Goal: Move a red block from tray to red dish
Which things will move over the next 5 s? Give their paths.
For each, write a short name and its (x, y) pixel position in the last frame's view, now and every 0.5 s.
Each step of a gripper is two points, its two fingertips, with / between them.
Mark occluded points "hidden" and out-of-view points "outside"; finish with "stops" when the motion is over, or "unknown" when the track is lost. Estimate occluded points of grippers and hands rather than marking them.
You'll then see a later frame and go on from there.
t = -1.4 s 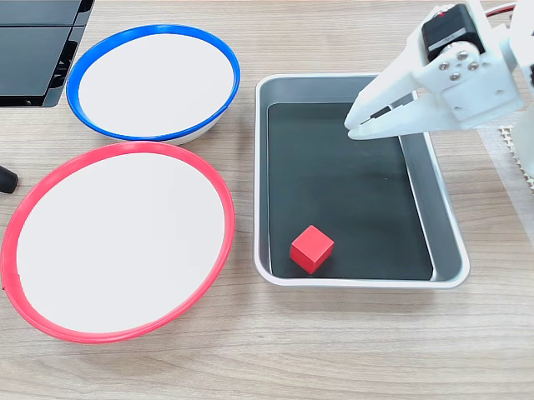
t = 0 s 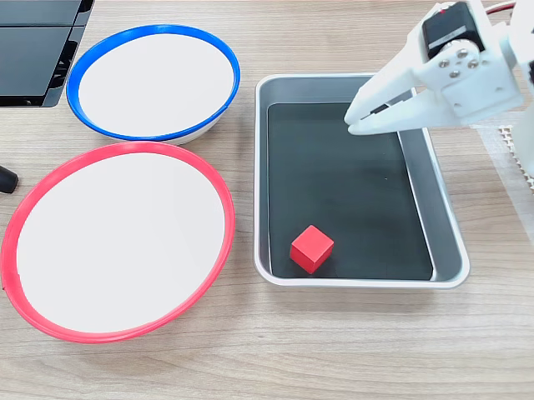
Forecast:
red block: (312, 249) (312, 249) (312, 249) (312, 249) (312, 249) (309, 247) (305, 244) (299, 239) (292, 233) (213, 169) (137, 231)
gripper: (358, 118)/(358, 118) (312, 12)/(311, 12) (329, 127)/(331, 129) (312, 180)/(326, 203) (316, 217)/(338, 245) (294, 216)/(316, 244) (283, 225)/(304, 252) (276, 237)/(294, 258) (274, 232)/(285, 247) (238, 160)/(243, 177) (160, 186)/(149, 203)

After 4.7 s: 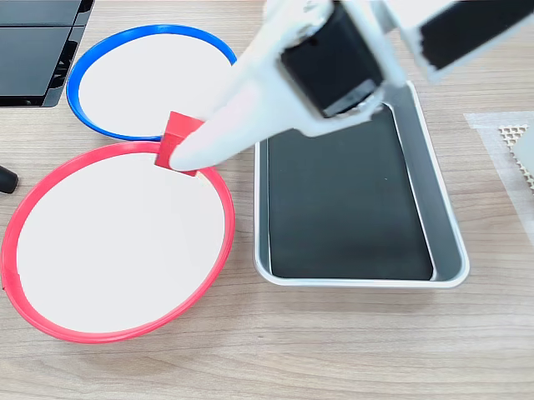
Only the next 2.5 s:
red block: (181, 143) (107, 289) (117, 278) stops
gripper: (171, 138)/(168, 151) (141, 191)/(108, 231) outside (319, 68)/(319, 68) (356, 126)/(356, 126) (359, 131)/(359, 131)

